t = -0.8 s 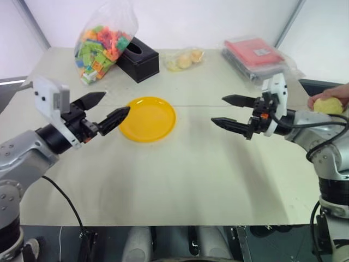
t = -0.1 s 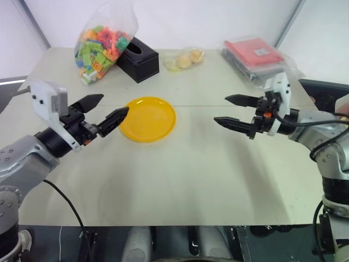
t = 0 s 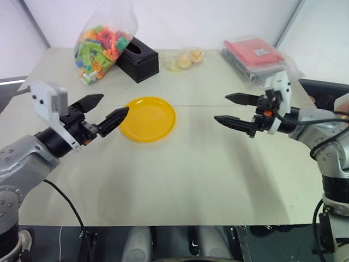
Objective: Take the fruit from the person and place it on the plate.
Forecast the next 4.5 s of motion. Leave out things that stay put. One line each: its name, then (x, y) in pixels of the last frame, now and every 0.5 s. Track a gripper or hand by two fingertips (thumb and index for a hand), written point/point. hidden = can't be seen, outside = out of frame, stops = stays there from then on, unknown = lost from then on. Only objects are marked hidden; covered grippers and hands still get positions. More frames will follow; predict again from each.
bumpy yellow fruit: (346, 122) hidden (185, 32) (185, 35) (185, 38) (186, 39) (181, 48) (167, 75) (149, 110) (143, 117)
left gripper: (129, 107)/(104, 94) (129, 104)/(104, 92) (131, 105)/(106, 93) (135, 101)/(109, 88) (138, 99)/(112, 85) (139, 98)/(112, 85) (136, 100)/(110, 88) (126, 106)/(98, 95) (114, 112)/(85, 103) (114, 112)/(85, 103)
right gripper: (214, 117)/(225, 97) (214, 114)/(225, 93) (213, 114)/(224, 94) (200, 89)/(212, 72) (183, 66)/(199, 55) (172, 54)/(190, 46) (168, 60)/(185, 52) (157, 86)/(173, 77) (141, 119)/(154, 109) (137, 123)/(149, 112)
person's hand: outside outside (178, 20)/(166, 28) (178, 25)/(166, 31) (179, 31)/(166, 35) (181, 33)/(167, 36) (210, 37)/(199, 32) (257, 68)/(248, 64) (294, 110)/(287, 117) (294, 110)/(286, 117)

